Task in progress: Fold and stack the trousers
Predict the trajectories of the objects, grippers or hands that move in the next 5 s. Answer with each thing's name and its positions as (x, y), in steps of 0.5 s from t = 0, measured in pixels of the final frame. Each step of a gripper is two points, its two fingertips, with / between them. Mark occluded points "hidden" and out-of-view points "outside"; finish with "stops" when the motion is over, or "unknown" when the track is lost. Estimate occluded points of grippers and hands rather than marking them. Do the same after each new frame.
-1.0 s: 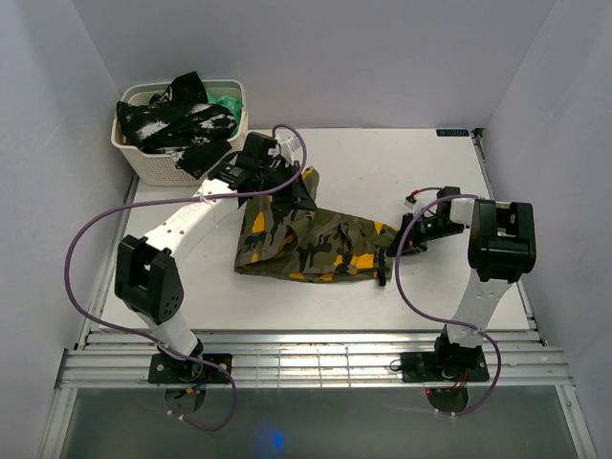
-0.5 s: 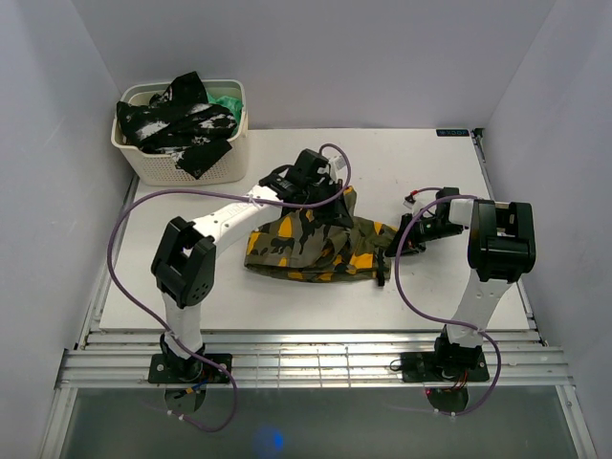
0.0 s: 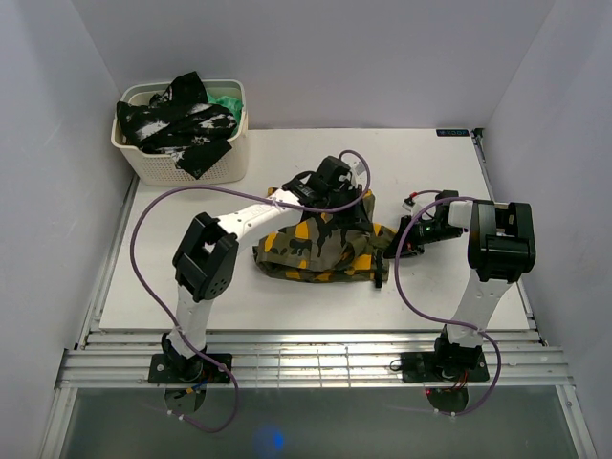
robot's left gripper: (372, 230)/(372, 230) (380, 240)/(380, 240) (386, 245)/(386, 245) (391, 244)/(391, 244) (386, 247)/(399, 247) (342, 197)/(360, 202) (295, 252)/(299, 248) (285, 266)/(288, 259) (295, 211)/(299, 213) (294, 219)/(301, 212) (255, 154)/(278, 156)
robot's right gripper: (383, 256)/(383, 256) (383, 256)/(383, 256) (383, 256)/(383, 256) (383, 256)/(383, 256) (386, 255)/(386, 255) (408, 216)/(422, 216) (353, 254)/(359, 258) (361, 257)/(366, 265) (365, 217)/(373, 217) (356, 219)/(365, 223) (326, 219)/(345, 209)

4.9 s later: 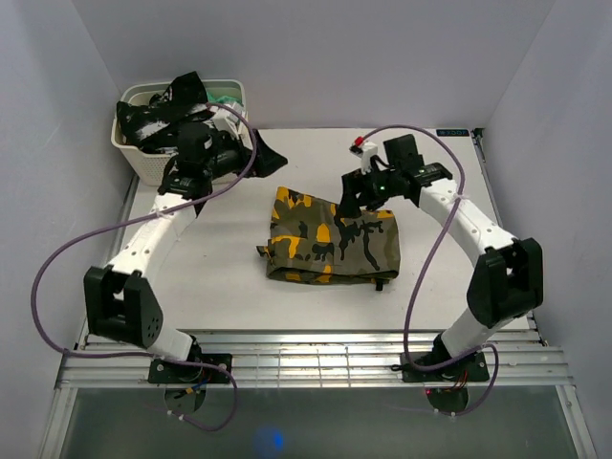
camouflage trousers: (332, 241) (333, 239) (367, 228) (404, 214) (404, 206) (420, 183) (431, 164) (429, 158) stops
robot's left gripper: (266, 159)/(286, 161) (216, 187)/(246, 187) (212, 197)/(241, 199) (212, 195)/(242, 197) (211, 205)/(240, 206) (210, 209)/(239, 209) (209, 211)/(238, 210) (209, 213)/(237, 212) (203, 199)/(232, 198) (204, 211)/(232, 212) (204, 239)/(231, 244)
robot's right gripper: (338, 214)/(356, 205) (312, 260)/(329, 248) (379, 238)/(395, 222) (393, 217)/(421, 212) (392, 230)/(420, 229) (422, 193)/(447, 196) (423, 176)/(447, 179) (421, 168)/(446, 173) (412, 162)/(437, 167) (431, 159)/(463, 154) (419, 250)/(446, 238)

